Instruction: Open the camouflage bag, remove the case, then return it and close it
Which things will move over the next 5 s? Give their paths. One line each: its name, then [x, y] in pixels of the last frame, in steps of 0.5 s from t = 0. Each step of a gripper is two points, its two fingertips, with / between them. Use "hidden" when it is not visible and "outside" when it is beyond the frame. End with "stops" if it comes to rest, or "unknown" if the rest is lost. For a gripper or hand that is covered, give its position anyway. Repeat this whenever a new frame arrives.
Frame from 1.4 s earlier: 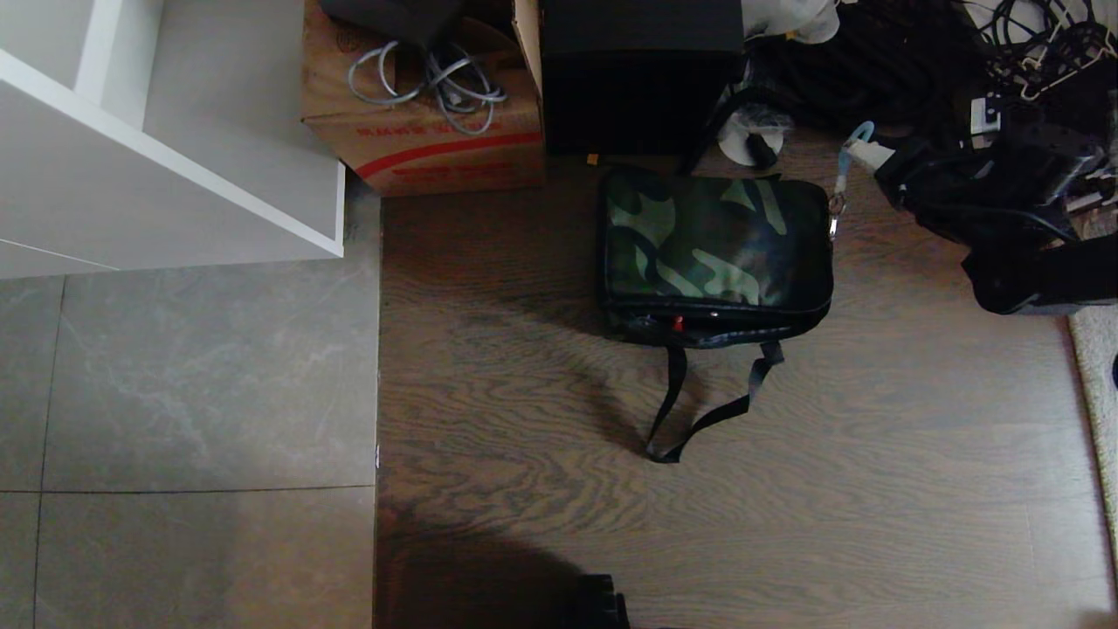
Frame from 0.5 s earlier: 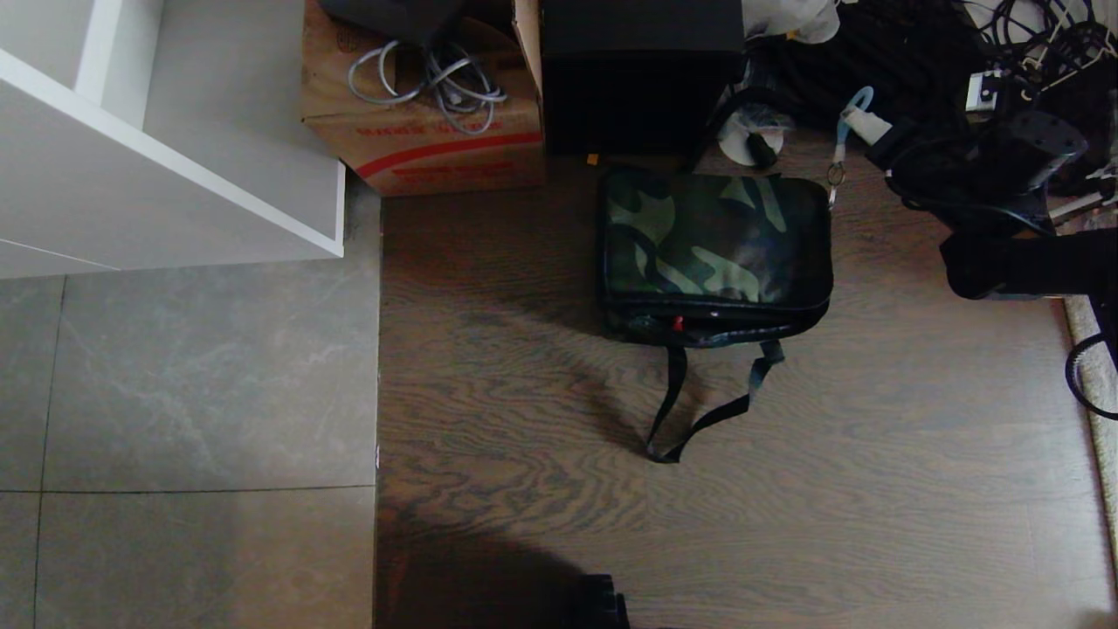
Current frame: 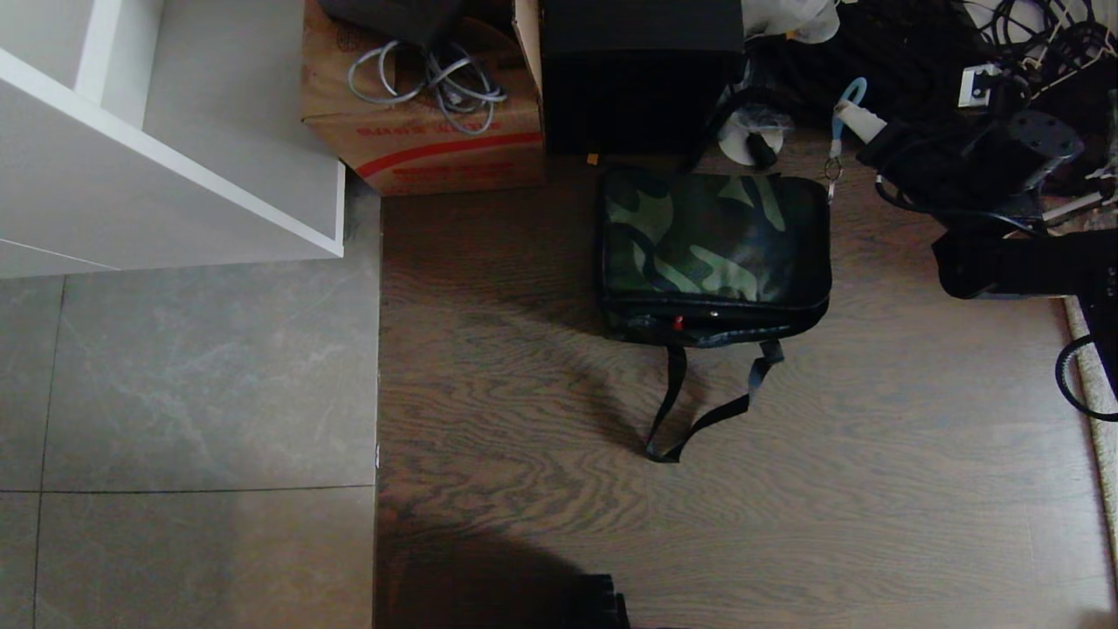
robot's right gripper: [854, 92]/[855, 93] [839, 102]/[857, 105] [840, 159]/[864, 175] [868, 191]/[877, 238] [846, 232]/[854, 287] [835, 241]/[847, 294] [828, 242]/[836, 298] [829, 239]/[835, 298] [825, 236]/[832, 295] [810, 241]/[819, 297] [805, 238]/[814, 292]

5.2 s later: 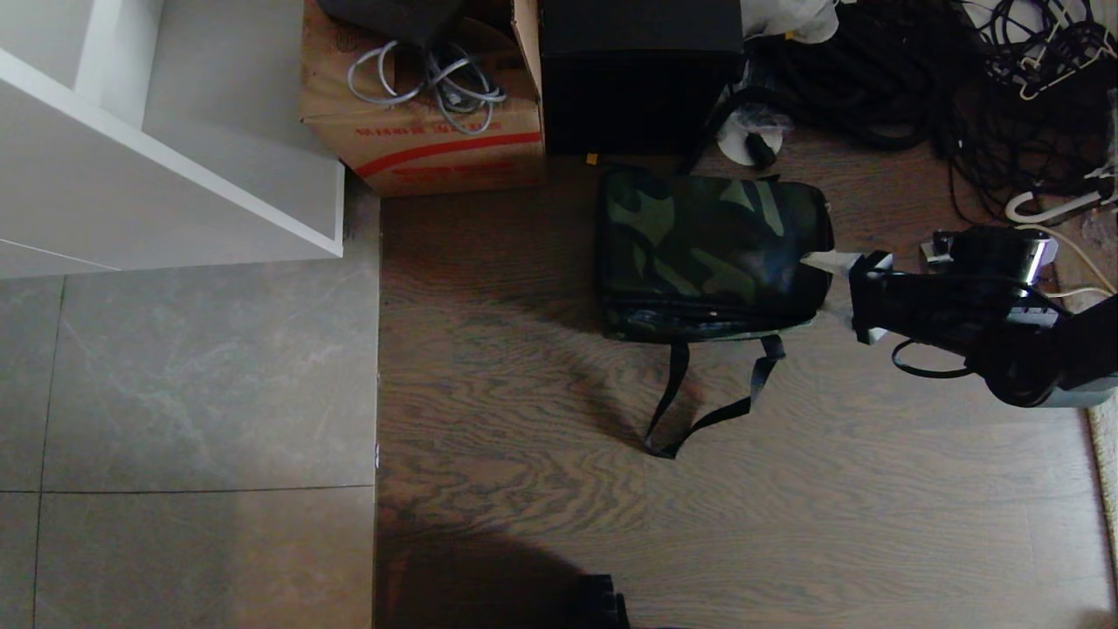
camouflage bag with red lining: [713, 253] [714, 252] [714, 250] [717, 242] [717, 231] [718, 221] [718, 187] stops
robot's right gripper: [807, 245]/[815, 286] [815, 258]/[815, 260] [830, 227]/[830, 229] [857, 158]/[857, 160] [868, 106]/[867, 122] [868, 68]/[862, 116] [879, 32]/[865, 92] [890, 79]/[875, 133] [934, 197]/[933, 199] [1080, 405]/[1078, 405] [1116, 627]/outside

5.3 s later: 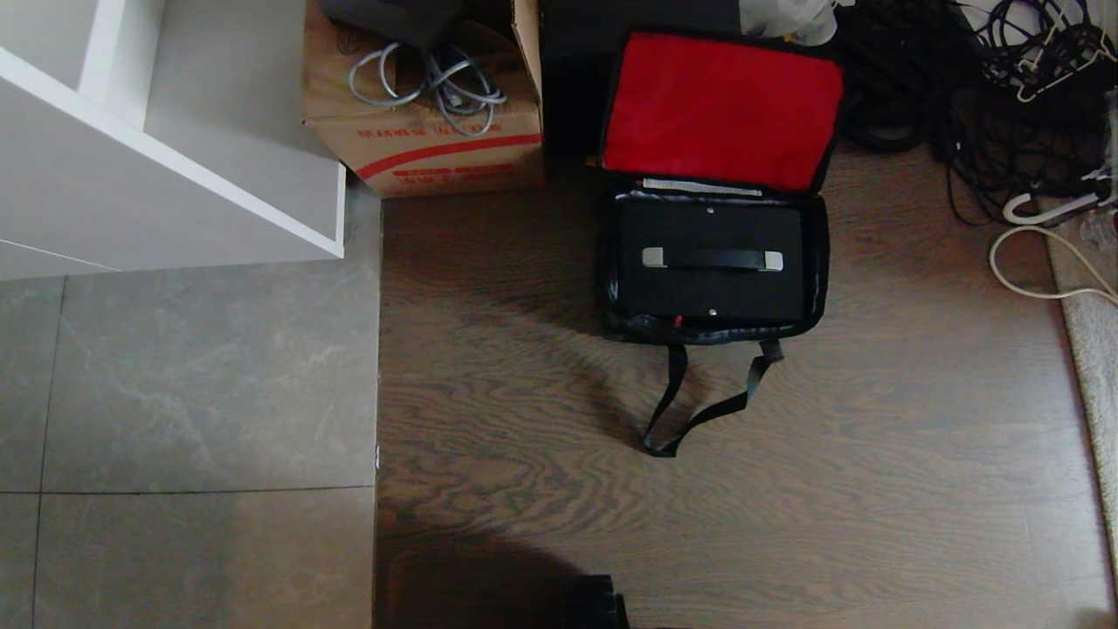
camouflage bag with red lining: [718, 187] [718, 187] [718, 187] [718, 187] [718, 187] [718, 187] [709, 187] [680, 185] [660, 182] [660, 182] [640, 235]
black case with handle: [713, 260] [713, 260] [713, 260] [713, 260] [713, 260] [713, 260] [704, 259] [675, 258] [656, 256] [657, 255] [635, 305]

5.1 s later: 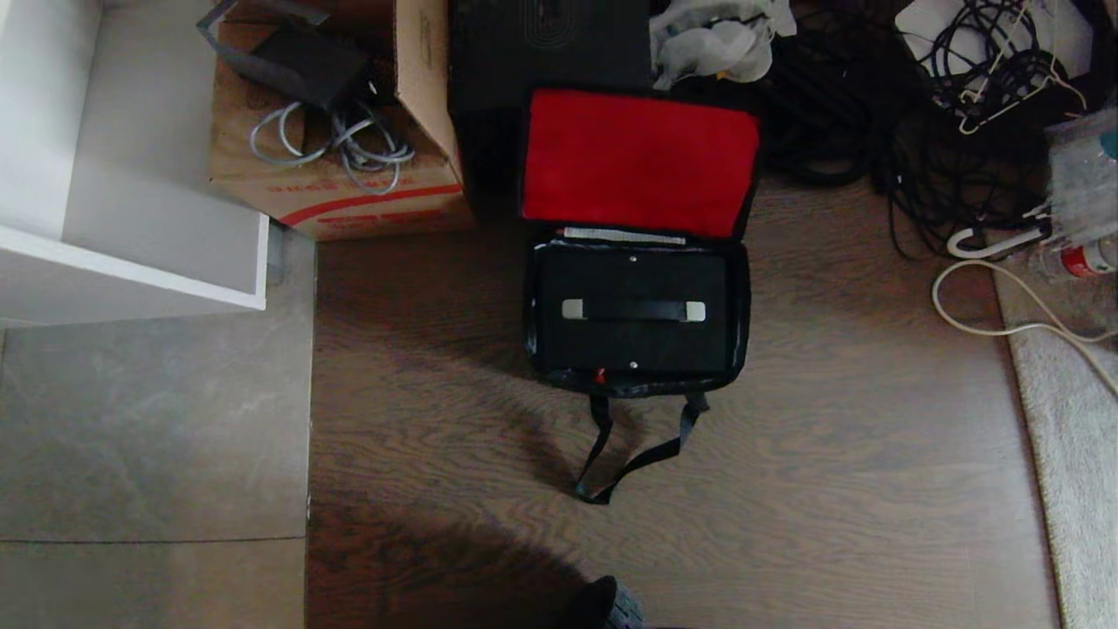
camouflage bag with red lining: [638, 243] [611, 269] [610, 278] [654, 278] [674, 281] [681, 283] [690, 283] [709, 281] stops
black case with handle: [632, 313] [607, 338] [606, 347] [648, 348] [666, 350] [673, 352] [683, 353] [704, 351] stops

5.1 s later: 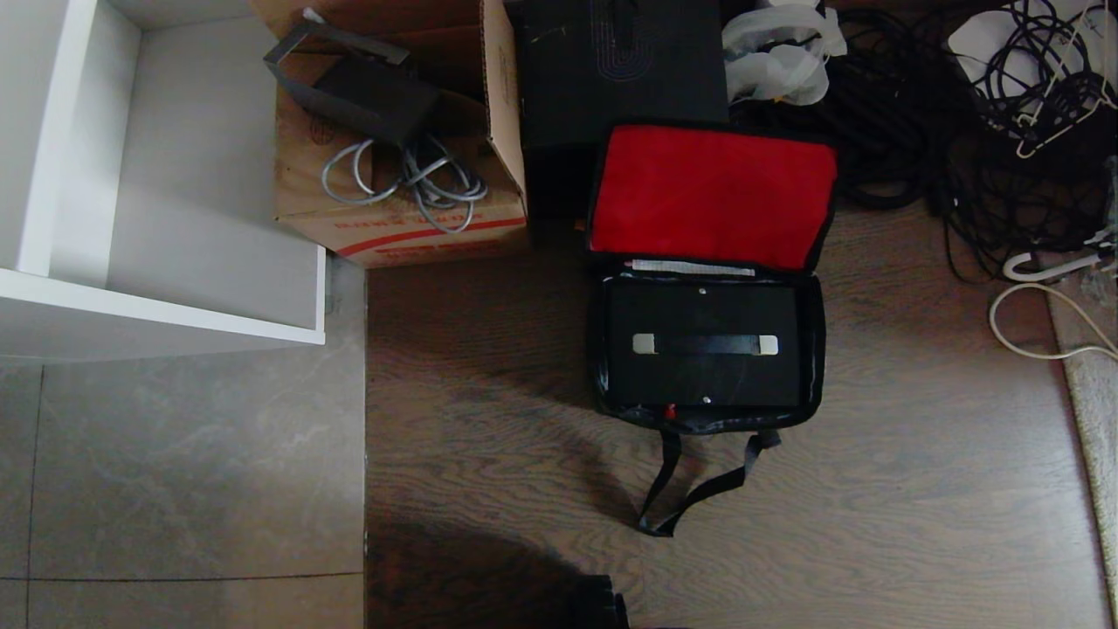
robot's right gripper: outside outside outside outside outside outside outside [1039, 438]/[1041, 438] [858, 385]/[860, 385] [770, 402]/[802, 378] [749, 376]/[798, 319]

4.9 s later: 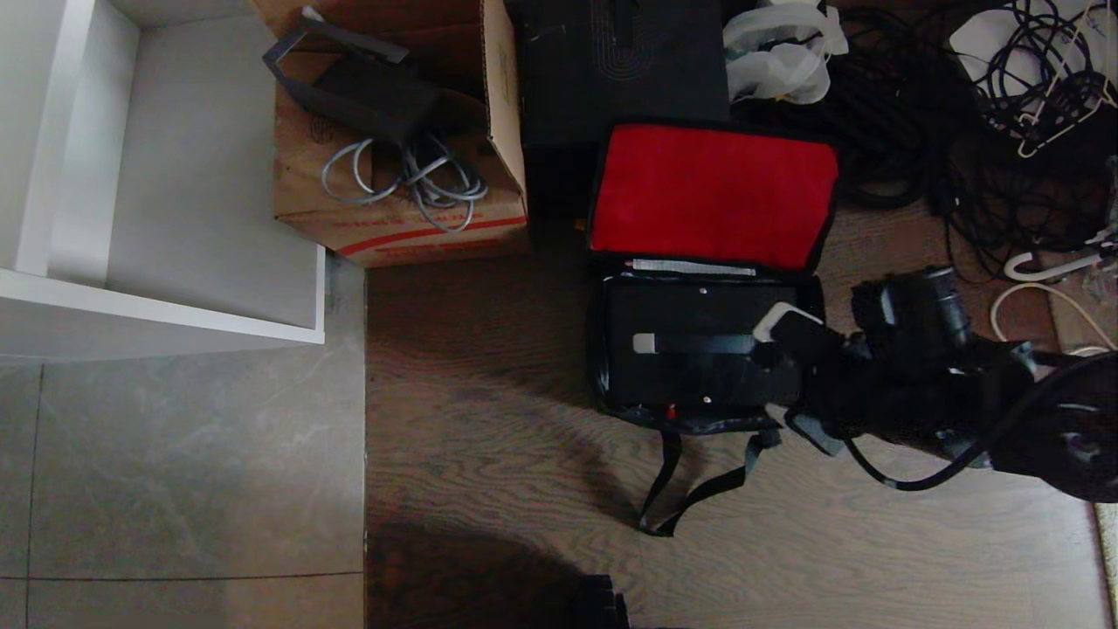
camouflage bag with red lining: [709, 276] [709, 276] [709, 276] [709, 276] [709, 276] [707, 271] [707, 248] stops
black case with handle: [704, 346] [704, 346] [704, 346] [704, 346] [704, 346] [706, 338] [715, 309] stops
robot's right gripper: [769, 393]/[815, 340] [701, 355]/[743, 288] [707, 356]/[730, 286] [712, 372]/[734, 302] [710, 364]/[737, 299] [724, 323]/[759, 262] [738, 295]/[783, 236] [723, 305]/[770, 248] [710, 301]/[736, 269] [712, 293]/[718, 286] [707, 300]/[710, 296]

